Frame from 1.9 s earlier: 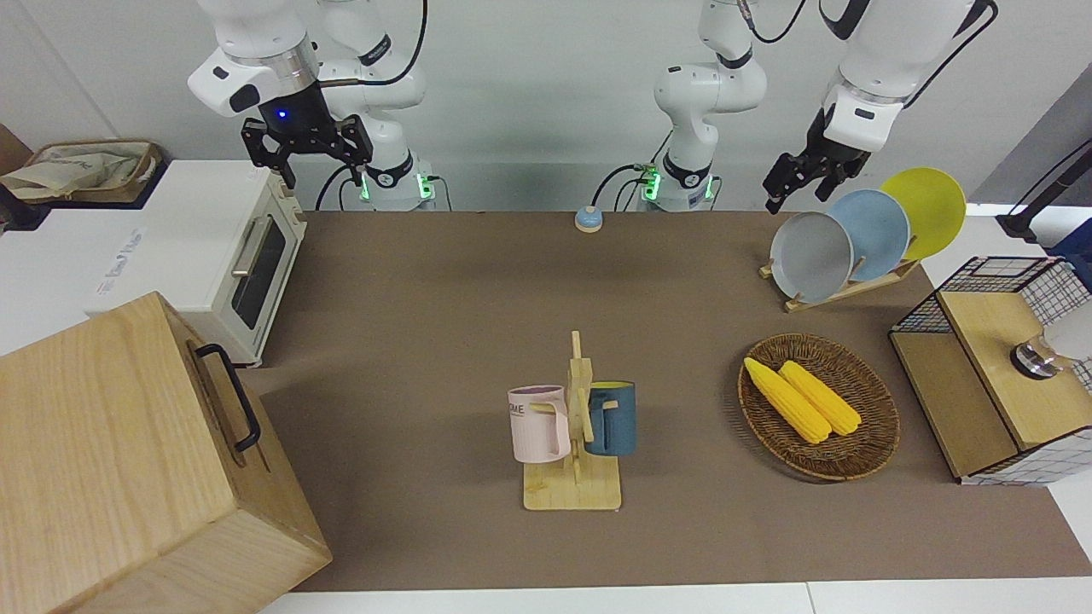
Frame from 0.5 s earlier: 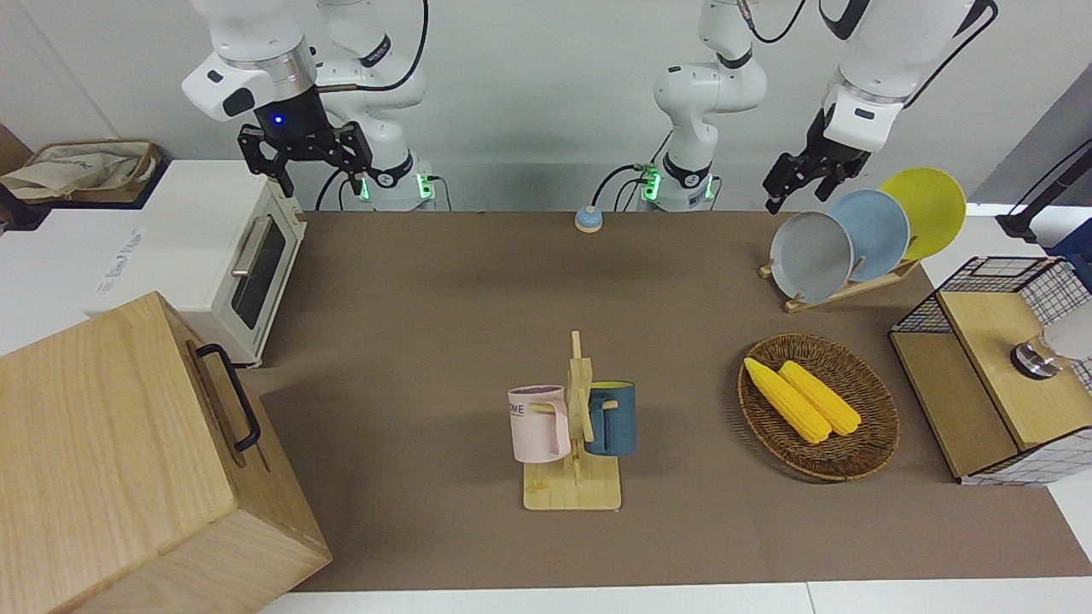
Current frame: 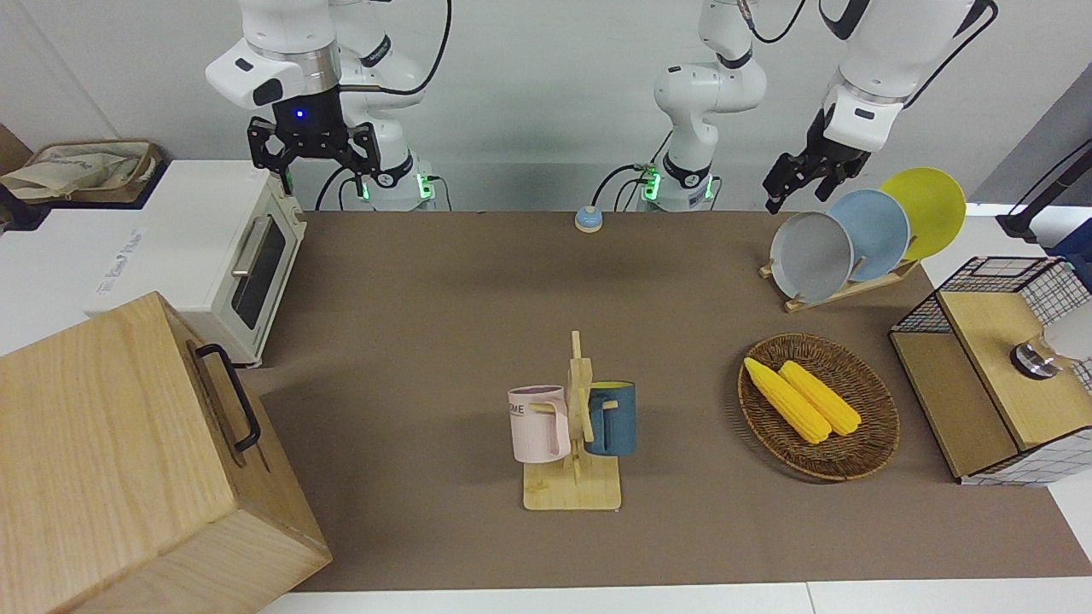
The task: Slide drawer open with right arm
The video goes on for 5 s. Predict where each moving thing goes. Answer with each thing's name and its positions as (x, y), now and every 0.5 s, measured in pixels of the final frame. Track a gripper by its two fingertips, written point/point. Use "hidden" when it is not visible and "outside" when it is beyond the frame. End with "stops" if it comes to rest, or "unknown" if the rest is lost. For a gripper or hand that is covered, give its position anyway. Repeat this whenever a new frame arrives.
robot's right gripper: (293, 190)/(359, 193) (325, 213)/(386, 233) (317, 237)/(367, 266) (336, 277)/(369, 309) (315, 313)/(343, 342) (273, 340)/(302, 366) (240, 370)/(264, 393) (235, 385)/(258, 405) (218, 394)/(242, 413) (222, 408)/(228, 414) (228, 406)/(234, 411)

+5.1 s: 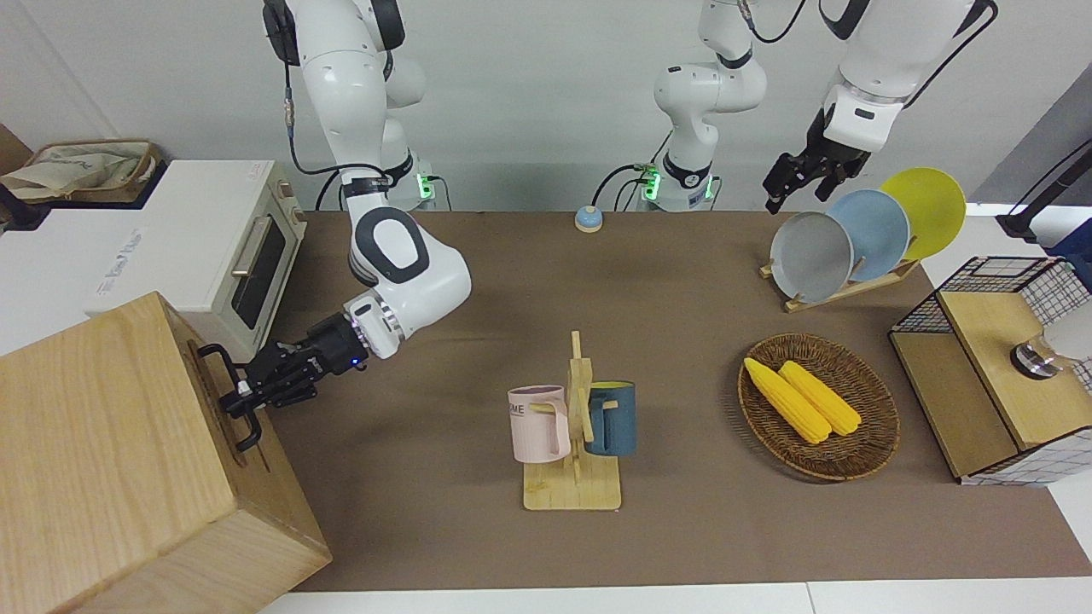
wooden drawer with black handle: (125, 464) (166, 444) (244, 403) (290, 379) (306, 370) stops
small green box: hidden hidden (300, 353) (326, 340) (343, 330) stops
robot's right gripper: (233, 403)/(239, 408) (298, 368)/(303, 374) (352, 338)/(355, 344) (394, 314)/(397, 320) (410, 303)/(413, 309) (410, 295)/(416, 307) (412, 272)/(426, 304) (447, 257)/(458, 288) (462, 252)/(478, 279) (453, 250)/(489, 268) (420, 226)/(476, 235)

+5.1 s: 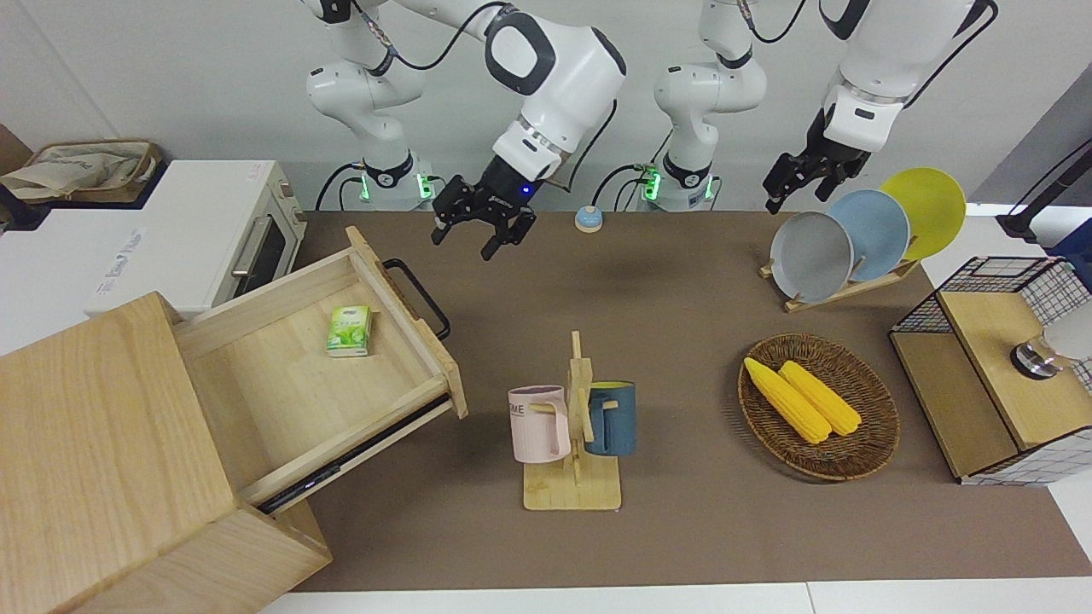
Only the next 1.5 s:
robot's right gripper: (418, 221)/(475, 229) (357, 202)/(418, 205) (311, 204)/(370, 208) (284, 206)/(342, 211)

